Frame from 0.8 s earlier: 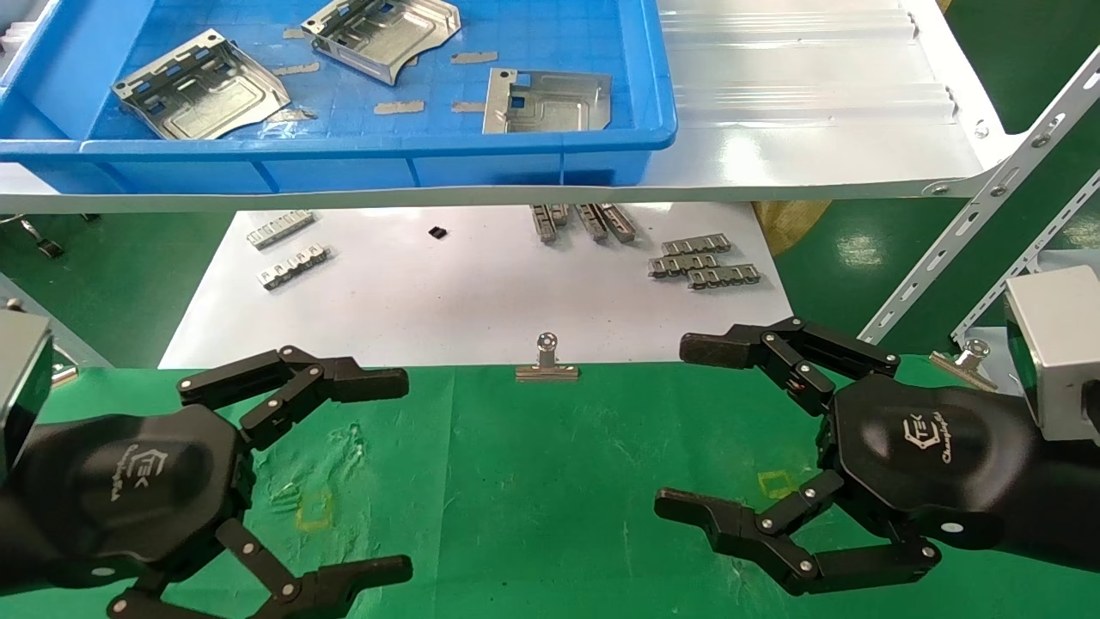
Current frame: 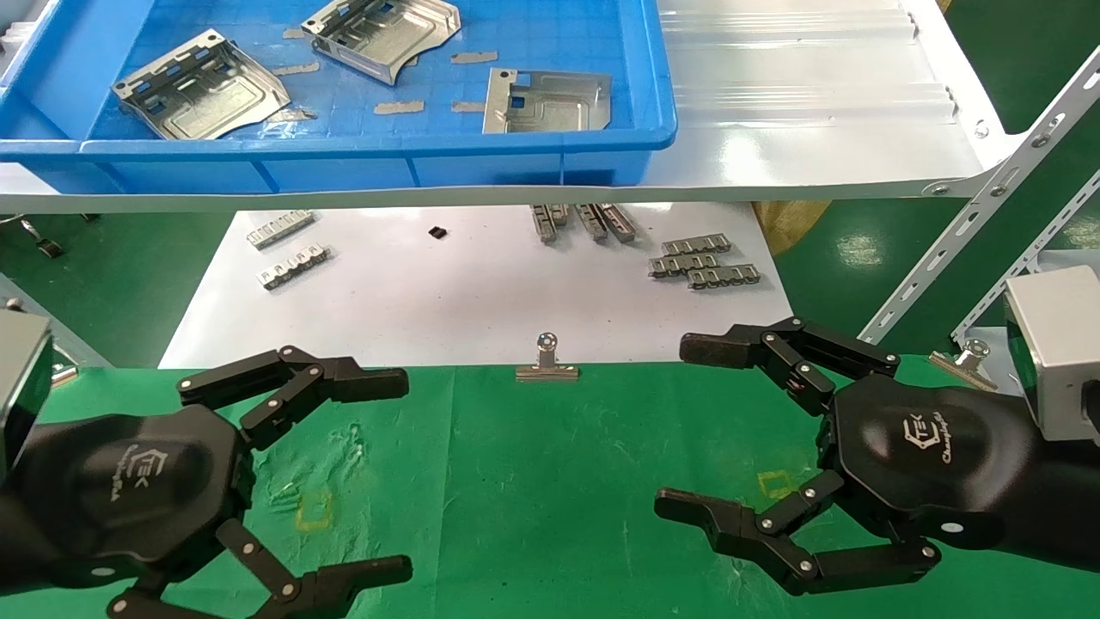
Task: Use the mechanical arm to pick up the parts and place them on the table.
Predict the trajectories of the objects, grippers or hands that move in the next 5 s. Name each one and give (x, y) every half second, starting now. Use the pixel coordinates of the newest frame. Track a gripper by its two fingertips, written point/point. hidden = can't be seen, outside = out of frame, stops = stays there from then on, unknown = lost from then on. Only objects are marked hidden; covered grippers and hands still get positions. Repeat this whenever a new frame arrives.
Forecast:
robot's left gripper: (404, 549)/(403, 398) (404, 549)/(403, 398) (404, 549)/(403, 398) (404, 549)/(403, 398) (404, 549)/(403, 398) (404, 549)/(403, 398) (404, 549)/(403, 398) (411, 498)/(406, 347) (457, 75)/outside (427, 2)/outside (391, 18)/outside
robot's right gripper: (720, 483)/(728, 363) (720, 483)/(728, 363) (720, 483)/(728, 363) (720, 483)/(728, 363) (720, 483)/(728, 363) (719, 481)/(727, 364) (709, 465)/(716, 373) (698, 435)/(702, 394) (696, 418)/(698, 408) stops

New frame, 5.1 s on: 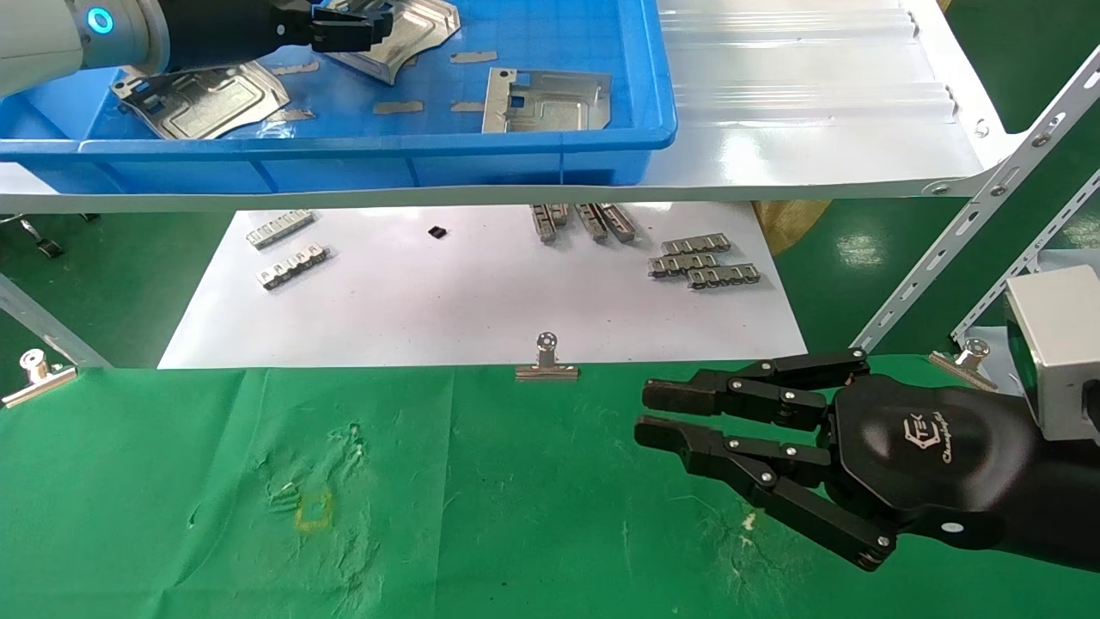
stamped metal bracket: (385, 29) (388, 29) (388, 6) (500, 142) (401, 318) (299, 445) (297, 510) stops
robot's left gripper: (387, 19)/outside (370, 13)/outside outside (472, 41)/(466, 29) (373, 217)/(371, 202) (303, 396)/(305, 383) (305, 467)/(308, 455) (316, 462)/(320, 444) (323, 446)/(322, 400) (335, 459)/(332, 384) (372, 463)/(365, 373)
robot's right gripper: (696, 422)/(698, 405) (700, 445)/(706, 386) (713, 473)/(721, 368) (720, 483)/(728, 363) stops

